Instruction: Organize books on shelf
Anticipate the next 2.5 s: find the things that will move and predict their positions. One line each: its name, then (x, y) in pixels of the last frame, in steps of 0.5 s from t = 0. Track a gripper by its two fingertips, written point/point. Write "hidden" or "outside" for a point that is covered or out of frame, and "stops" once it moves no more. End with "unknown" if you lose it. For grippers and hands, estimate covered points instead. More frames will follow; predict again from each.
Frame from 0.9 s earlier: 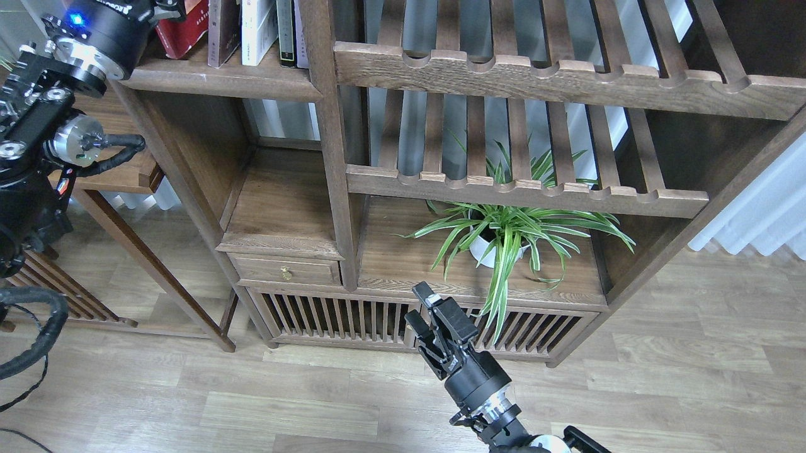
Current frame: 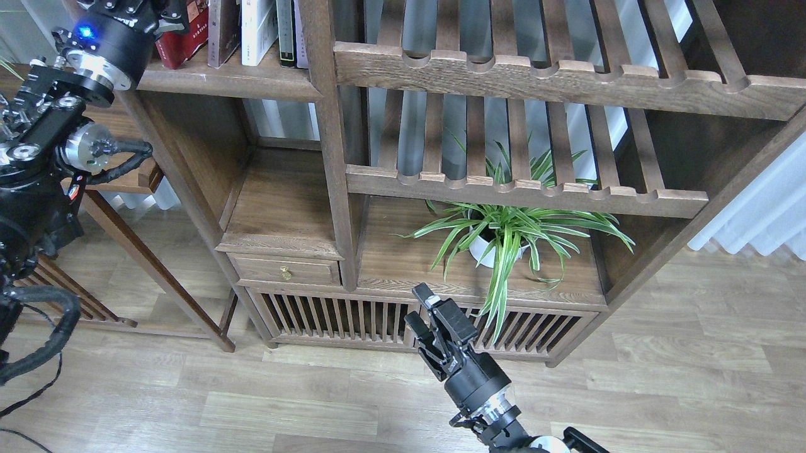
robot's left gripper: outside outside outside outside outside/(261, 16) (297, 103)/(339, 143)
robot's right gripper: (434, 290)/(393, 313) (434, 291)/(392, 315) (436, 295)/(395, 318) (431, 284)/(389, 309) (417, 219)/(372, 247) (407, 171)/(359, 202)

